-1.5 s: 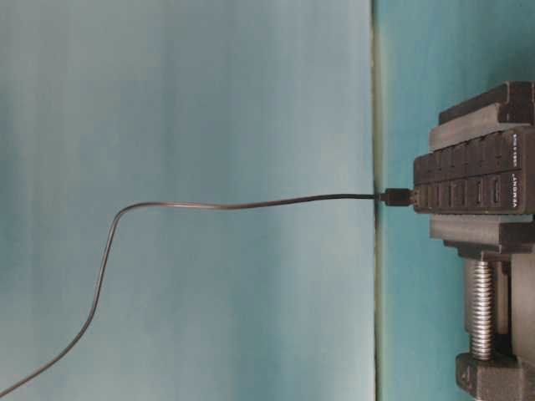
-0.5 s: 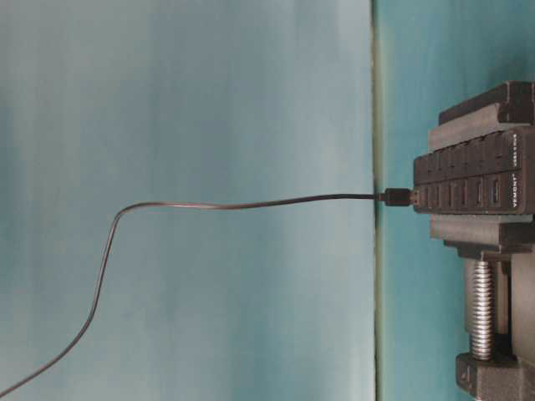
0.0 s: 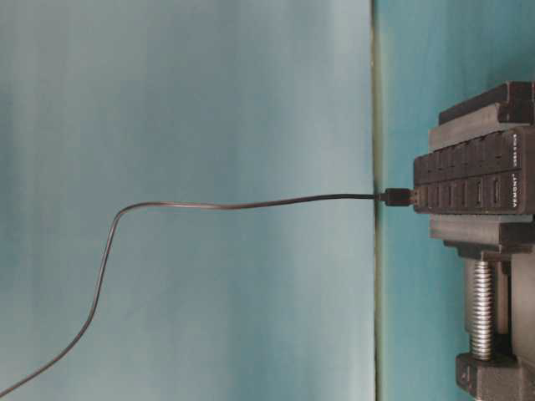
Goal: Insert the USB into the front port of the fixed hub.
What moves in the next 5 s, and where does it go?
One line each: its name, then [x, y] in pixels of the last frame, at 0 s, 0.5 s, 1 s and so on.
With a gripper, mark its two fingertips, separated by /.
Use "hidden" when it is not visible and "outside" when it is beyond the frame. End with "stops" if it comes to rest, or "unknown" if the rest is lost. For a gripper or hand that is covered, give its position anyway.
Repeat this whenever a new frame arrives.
black robot gripper: outside outside outside [327, 130]/[323, 128] [362, 155]/[359, 153] [381, 174]/[377, 171] [389, 189]/[383, 184] [398, 203]/[390, 196] [405, 210]/[395, 202] [410, 209]/[399, 202] [406, 206]/[398, 200]

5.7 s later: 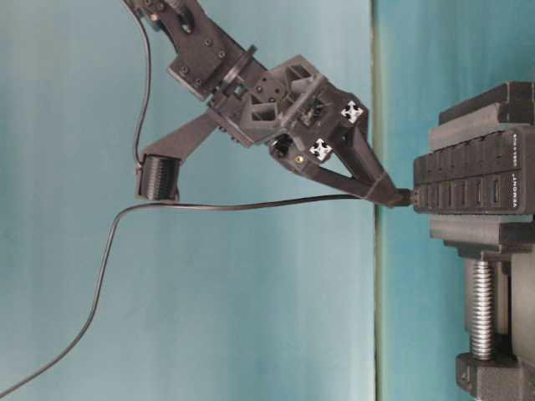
black USB plug: [402, 197] [402, 197] [396, 199] [385, 195] [368, 185] [361, 185] [367, 191] [386, 196] [418, 197] [445, 199] [449, 196]
black robot gripper: [398, 203]/[393, 199] [390, 202]/[388, 200] [382, 204]/[381, 201] [369, 201]/[368, 199] [351, 192]/[349, 190] [340, 192]/[339, 190] [345, 198]/[343, 195] [364, 202]/[361, 200] [395, 205]/[392, 201] [422, 206]/[419, 203] [425, 203]/[422, 200]

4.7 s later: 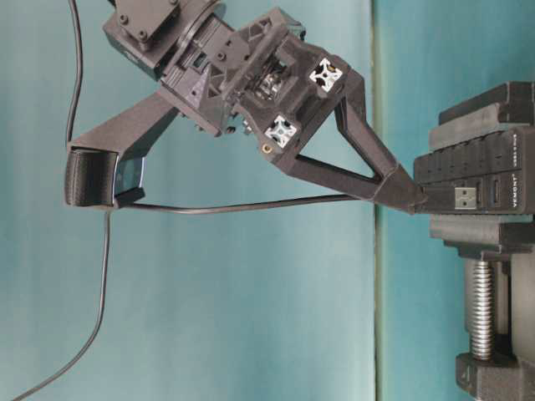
black USB plug: [446, 198] [451, 194] [460, 192] [469, 191] [475, 191] [480, 191] stops
black robot gripper: [422, 206]/[420, 202] [428, 201]/[425, 198] [436, 200]/[434, 196] [445, 199]/[443, 196] [453, 200]/[450, 196] [461, 201]/[458, 198] [469, 202]/[465, 199] [470, 203]/[466, 200] [471, 203]/[464, 199] [471, 202]/[457, 196] [471, 200]/[450, 194]

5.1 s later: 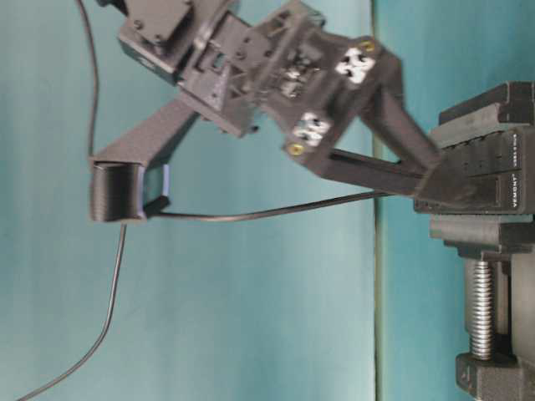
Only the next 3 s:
black robot gripper: [471, 200]/[448, 193] [438, 182]/[424, 178] [406, 164]/[400, 162] [400, 163]/[395, 161] [399, 164]/[394, 162] [392, 172]/[380, 168] [400, 171]/[387, 167]

